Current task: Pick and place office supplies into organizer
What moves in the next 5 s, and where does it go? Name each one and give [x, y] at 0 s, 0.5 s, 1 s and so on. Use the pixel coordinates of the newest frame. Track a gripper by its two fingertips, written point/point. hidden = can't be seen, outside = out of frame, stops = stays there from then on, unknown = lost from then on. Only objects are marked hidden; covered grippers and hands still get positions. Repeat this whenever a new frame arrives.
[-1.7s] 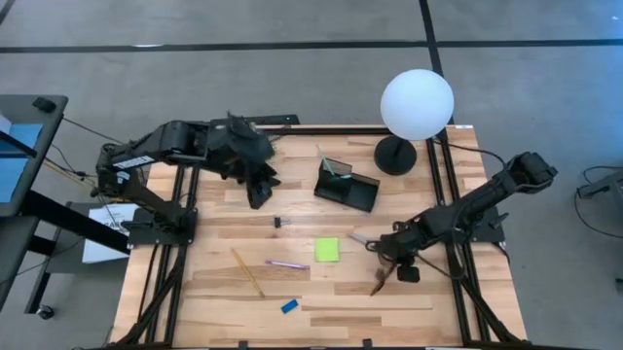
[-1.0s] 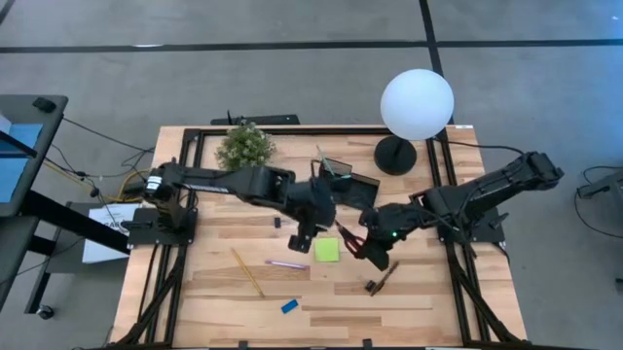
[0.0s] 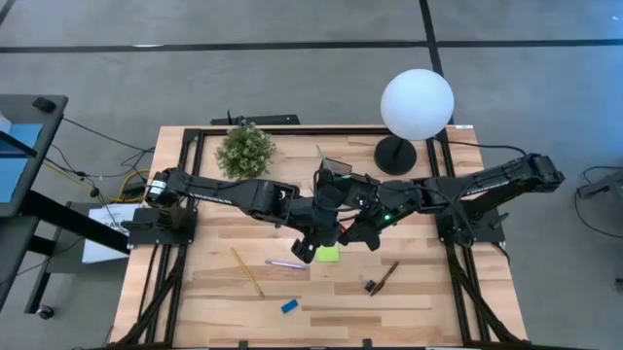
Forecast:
red-handled scissors: [338, 224] [336, 223] [334, 223] [337, 199] [341, 170] [346, 140] [349, 131] [344, 140] [340, 149] [343, 151] [346, 149]
robot's left gripper: [340, 225]/[335, 234] [338, 224]/[333, 233] [333, 228]/[331, 230] [332, 227]/[332, 229] [334, 211]/[334, 213] [348, 137]/[348, 139] [352, 126]/[352, 128] [340, 136]/[340, 138] [344, 149]/[344, 150] [345, 148]/[347, 154] [345, 145]/[346, 146]
robot's right gripper: [339, 241]/[339, 241] [337, 243]/[337, 243] [337, 242]/[337, 241] [343, 238]/[342, 236] [369, 231]/[367, 228] [384, 243]/[382, 239] [379, 229]/[378, 225] [375, 228]/[375, 225] [372, 223]/[372, 219] stops

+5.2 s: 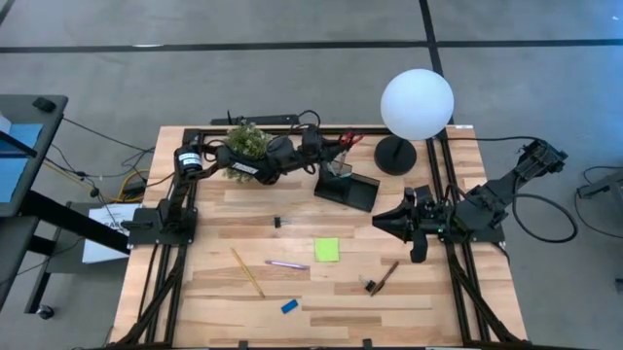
red-handled scissors: [347, 148] [348, 158] [349, 171] stops
brown pen: [385, 278] [385, 278] [385, 278] [385, 278] [385, 278] [385, 278] [385, 278] [385, 278] [384, 278] [379, 276] [364, 261]
black binder clip: [369, 284] [369, 284] [369, 284] [369, 284] [369, 284] [369, 284] [369, 284] [369, 284] [369, 283] [364, 277] [352, 260]
robot's left gripper: [348, 144]/[348, 145] [347, 152]/[349, 156] [350, 152]/[352, 157] [343, 153]/[343, 160] [333, 182]/[333, 189] [333, 179]/[334, 185] [331, 182]/[332, 188] [331, 183]/[332, 189] [331, 183]/[332, 189] stops
robot's right gripper: [372, 223]/[372, 219] [372, 224]/[372, 220] [372, 224]/[372, 220] [382, 250]/[382, 245] [409, 268]/[409, 264] [398, 264]/[397, 260] [398, 269]/[396, 264] [399, 275]/[393, 265] [396, 275]/[392, 268] [394, 270]/[393, 268] [380, 271]/[380, 270]

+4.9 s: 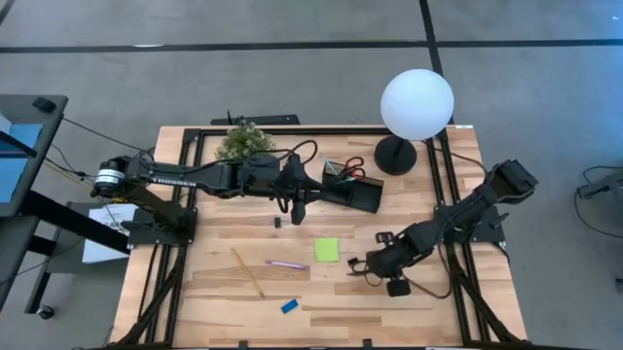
brown pen: [369, 271] [343, 218] [328, 177] [333, 170] [332, 165] [329, 164] [323, 167] [322, 165] [318, 158] [323, 160] [334, 167]
robot's left gripper: [327, 189]/[328, 194] [330, 184]/[331, 190] [331, 178]/[332, 184] [322, 156]/[326, 166] [326, 155]/[329, 164] [327, 150]/[330, 159] [325, 147]/[329, 156] [327, 150]/[328, 152] [323, 147]/[324, 149] [342, 145]/[343, 146] [339, 159]/[341, 162]
robot's right gripper: [382, 273]/[382, 272] [350, 227]/[350, 225] [329, 198]/[329, 197] [334, 184]/[335, 183] [330, 176]/[331, 175] [327, 178]/[328, 177] [322, 181]/[323, 180] [322, 180]/[323, 178] [325, 177]/[329, 170] [356, 176]/[358, 170] [353, 187]/[354, 180]

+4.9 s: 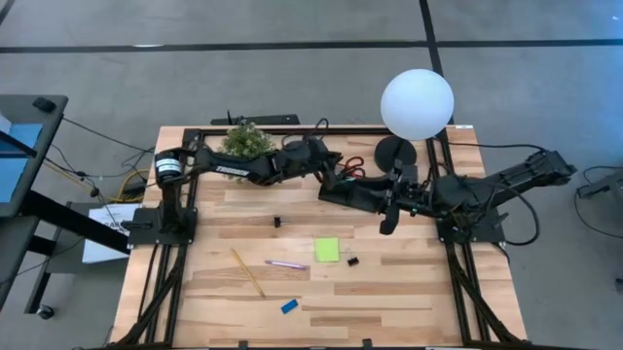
purple pen: [287, 264] [287, 264] [287, 264] [287, 264] [287, 264] [287, 264] [286, 267] [286, 267] [284, 266] [308, 232] [339, 192]
robot's left gripper: [341, 155]/[343, 156] [342, 156]/[344, 160] [349, 137]/[352, 143] [266, 167]/[266, 170] [241, 166]/[242, 168] [231, 165]/[232, 168] stops
robot's right gripper: [354, 188]/[355, 181] [353, 187]/[354, 181] [354, 196]/[355, 190] [339, 211]/[339, 204] [307, 238]/[308, 231] [298, 266]/[298, 259] [291, 273]/[292, 266] [297, 272]/[298, 265] [295, 269]/[296, 267] [298, 255]/[298, 254] [350, 189]/[351, 188]

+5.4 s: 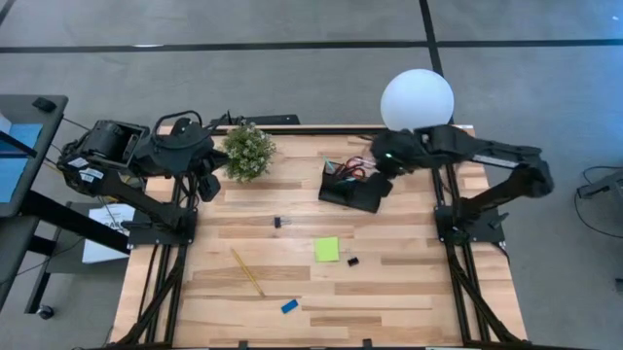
purple pen: [364, 163] [345, 174] hidden hidden hidden hidden [342, 180] stops
robot's left gripper: [229, 157]/[230, 159] [228, 155]/[229, 157] [226, 155]/[228, 157] [225, 156]/[226, 158] [226, 196]/[227, 199] [258, 283]/[257, 285] [265, 292]/[263, 296] [268, 286]/[263, 295] [263, 296]/[257, 303] [266, 293]/[260, 299] [260, 302]/[252, 307]
robot's right gripper: [376, 167]/[377, 166] [356, 176]/[356, 174] [350, 173]/[350, 168] [351, 173]/[353, 166] [332, 200]/[334, 194] [326, 202]/[327, 196] [332, 212]/[333, 206] [346, 235]/[346, 229] [344, 230]/[344, 223] stops

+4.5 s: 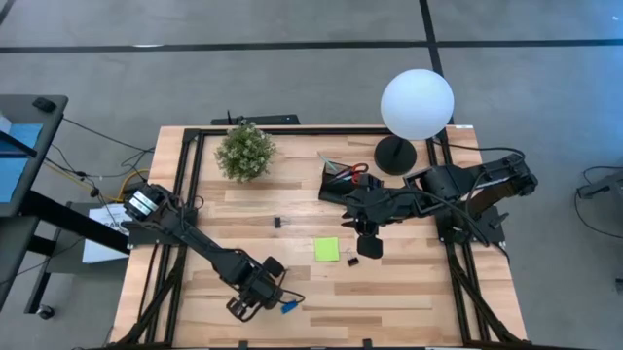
robot's left gripper: [266, 293]/[260, 299] [260, 302]/[252, 307] [261, 302]/[252, 306] [260, 304]/[252, 309] [261, 302]/[253, 307] [259, 304]/[251, 308] [256, 301]/[248, 305] [256, 301]/[250, 304] [257, 299]/[255, 300] [274, 288]/[273, 288] [337, 219]/[337, 219]
robot's right gripper: [342, 224]/[343, 218] [344, 228]/[344, 222] [343, 228]/[344, 222] [343, 228]/[344, 222] [343, 228]/[344, 222] [343, 228]/[344, 222] [343, 228]/[344, 222] [343, 228]/[344, 222] [343, 228]/[344, 222] [344, 228]/[344, 222] [378, 223]/[379, 217]

